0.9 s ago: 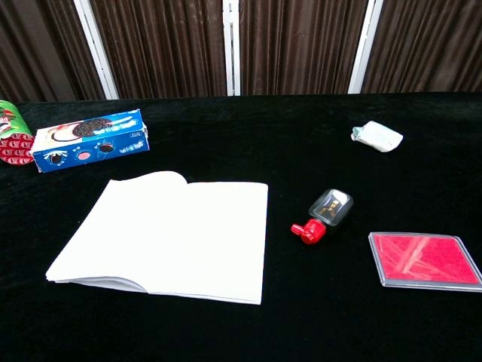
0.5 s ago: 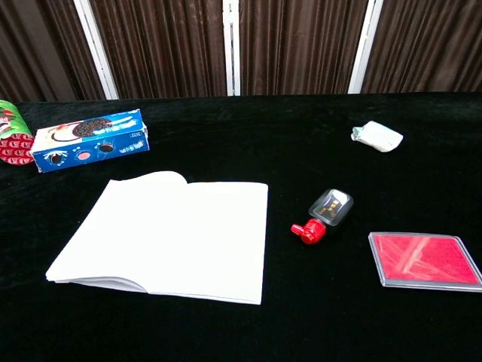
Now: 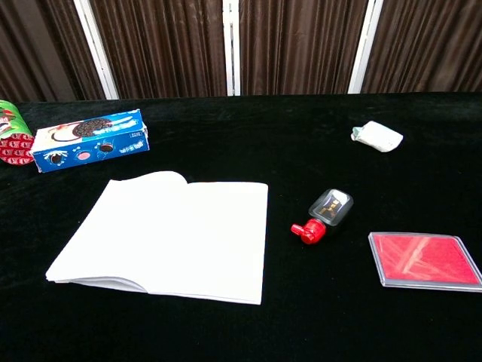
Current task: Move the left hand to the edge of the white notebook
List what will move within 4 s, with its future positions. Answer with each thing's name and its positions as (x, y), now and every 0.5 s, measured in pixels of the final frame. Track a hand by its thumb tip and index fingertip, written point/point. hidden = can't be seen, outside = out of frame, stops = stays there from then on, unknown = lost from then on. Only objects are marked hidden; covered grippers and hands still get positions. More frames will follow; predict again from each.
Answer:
white notebook: (169, 238) (169, 238) (169, 238) (169, 237) (167, 232) (168, 224) (204, 233) (214, 241) (214, 242)
left robot hand: outside (0, 264)/(26, 170) (44, 287)/(94, 203) (76, 284)/(121, 211) (81, 267)/(126, 198) (96, 239)/(139, 170) (139, 198)/(179, 128) (100, 197)/(136, 114) outside

